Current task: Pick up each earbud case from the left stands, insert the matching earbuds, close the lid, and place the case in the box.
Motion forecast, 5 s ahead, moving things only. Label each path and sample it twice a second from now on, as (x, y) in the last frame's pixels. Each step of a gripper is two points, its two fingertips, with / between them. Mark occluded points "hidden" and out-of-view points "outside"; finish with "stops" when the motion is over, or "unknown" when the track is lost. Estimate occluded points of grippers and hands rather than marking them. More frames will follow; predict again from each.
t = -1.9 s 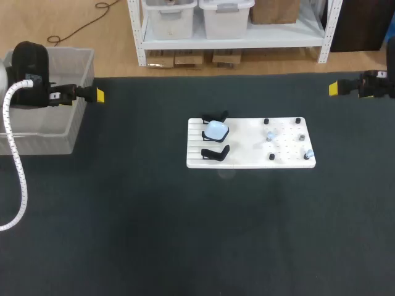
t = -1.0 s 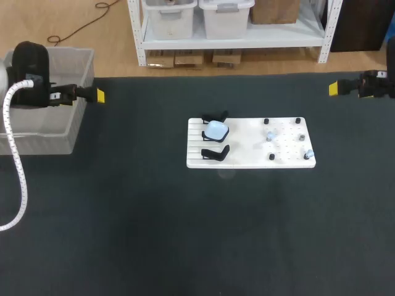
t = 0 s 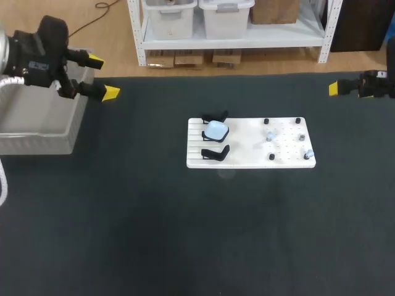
robot's left gripper: (103, 65)/(116, 91) (127, 63)/(131, 91) (144, 76)/(144, 103) (159, 87)/(157, 114) (166, 93)/(165, 120) (175, 102)/(172, 123) (186, 105)/(180, 130) (194, 114)/(189, 137) (201, 117)/(196, 138) (208, 121)/(205, 139) (212, 122)/(210, 138)

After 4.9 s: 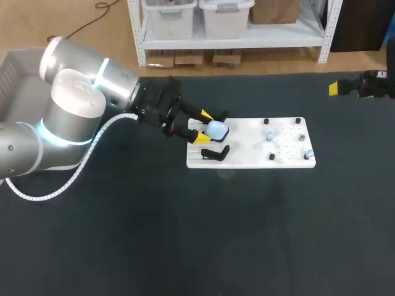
light blue earbud case: (216, 130) (217, 130) (217, 130) (217, 130) (210, 117) (203, 104) (196, 91) (202, 94) (207, 96) (206, 99) (205, 104)
robot's left gripper: (211, 122)/(209, 139) (214, 123)/(212, 137) (215, 125)/(215, 137) (214, 126)/(213, 137) (212, 126)/(212, 132) (201, 94)/(200, 101) (195, 91)/(195, 98) (196, 92)/(195, 99) (208, 96)/(207, 103) (206, 99)/(205, 106) (204, 104)/(203, 111)
robot's right gripper: (331, 92)/(359, 94) (331, 92)/(359, 94) (331, 92)/(359, 94) (331, 92)/(359, 94) (331, 92)/(359, 94) (331, 92)/(359, 94) (331, 92)/(359, 94) (331, 92)/(359, 94) (324, 100)/(351, 100) (298, 107)/(324, 101) (267, 111)/(295, 101)

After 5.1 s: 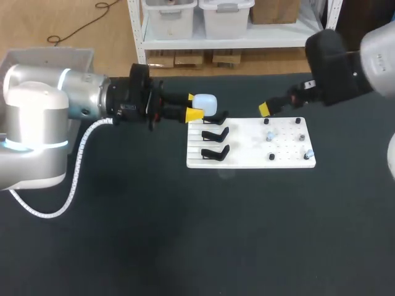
robot's right gripper: (264, 111)/(292, 102) (240, 124)/(271, 115) (221, 121)/(252, 112) (212, 116)/(243, 107) (208, 113)/(238, 105) (207, 109)/(237, 102) (209, 107)/(239, 100) (212, 96)/(243, 90) (241, 97)/(272, 84) (282, 125)/(315, 107) (301, 150)/(330, 134)

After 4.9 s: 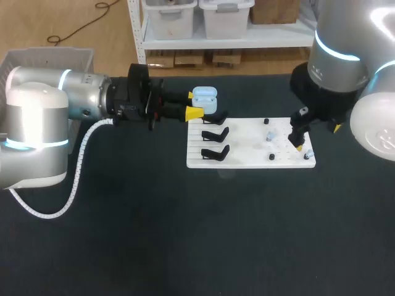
light blue earbud case: (204, 100) (204, 100) (204, 100) (204, 100) (204, 100) (204, 100) (204, 100) (204, 100) (205, 101) (207, 104) (210, 108)
light blue earbud: (310, 154) (310, 154) (310, 154) (310, 154) (310, 154) (311, 154) (312, 150) (303, 135) (288, 117) (276, 111) (264, 106)
robot's left gripper: (204, 103)/(203, 110) (204, 103)/(203, 110) (204, 103)/(203, 110) (204, 103)/(203, 110) (204, 103)/(203, 110) (204, 103)/(203, 110) (204, 103)/(203, 110) (204, 103)/(203, 110) (204, 103)/(203, 110) (204, 103)/(203, 110) (210, 111)/(210, 118)
robot's right gripper: (299, 147)/(330, 131) (304, 159)/(327, 145) (302, 158)/(321, 147) (306, 159)/(319, 151) (307, 159)/(317, 153) (309, 158)/(315, 155) (310, 157)/(316, 153) (304, 137)/(311, 134) (280, 117)/(288, 114) (268, 110)/(275, 107) (258, 104)/(266, 101)

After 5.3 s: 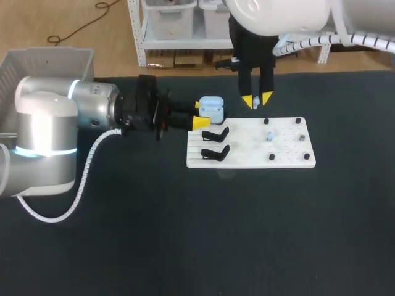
light blue earbud case: (211, 110) (218, 115) (224, 118) (225, 119) (226, 121) stops
light blue earbud: (256, 102) (254, 103) (252, 105) (250, 107) (242, 110) (238, 112) (234, 113) (232, 114) (233, 116) (233, 118) (233, 120)
robot's left gripper: (211, 112)/(210, 120) (218, 118)/(217, 126) (223, 120)/(222, 128) (225, 121)/(224, 129) (225, 122)/(225, 130) stops
robot's right gripper: (254, 105)/(262, 104) (251, 105)/(259, 104) (249, 105)/(257, 105) (249, 108)/(257, 108) (239, 110)/(247, 111) (235, 115)/(243, 116) (231, 114)/(239, 115) (230, 115)/(238, 116) (231, 117)/(239, 118) (232, 119)/(240, 119) (229, 121)/(237, 122)

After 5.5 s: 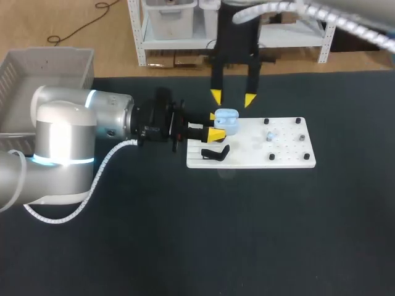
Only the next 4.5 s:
light blue earbud case: (226, 122) (218, 124) (210, 125) stops
light blue earbud: (232, 121) (224, 123) (215, 125) stops
robot's left gripper: (225, 124)/(224, 132) (212, 124)/(212, 132) (209, 127)/(208, 135) stops
robot's right gripper: (223, 104)/(245, 107) (258, 106)/(279, 108) (271, 121)/(288, 124) (270, 128)/(288, 135) (267, 132)/(282, 139) (267, 132)/(280, 139) (268, 133)/(280, 139) (268, 135)/(279, 140) (267, 136)/(277, 140) (268, 137)/(274, 139)

